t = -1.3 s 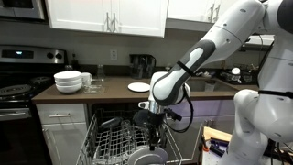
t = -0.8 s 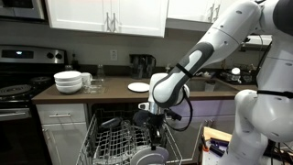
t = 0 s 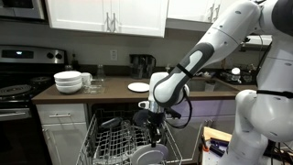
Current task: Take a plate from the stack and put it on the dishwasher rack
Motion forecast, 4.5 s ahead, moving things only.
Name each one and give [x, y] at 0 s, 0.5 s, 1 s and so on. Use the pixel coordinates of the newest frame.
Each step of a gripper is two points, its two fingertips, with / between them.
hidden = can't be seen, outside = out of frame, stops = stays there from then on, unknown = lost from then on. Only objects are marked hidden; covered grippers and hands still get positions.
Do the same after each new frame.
white plate: [149, 157] [149, 156] [150, 158] [150, 160] [148, 161] [147, 163] [147, 163] stops
gripper: [153, 146]/[153, 147] [153, 146]/[153, 147] [153, 147]/[154, 148] [153, 150]/[154, 151] [150, 151]/[150, 151] [149, 153]/[149, 153] [148, 155]/[148, 156] [147, 154]/[148, 159] [148, 149]/[151, 159] [150, 143]/[154, 156]

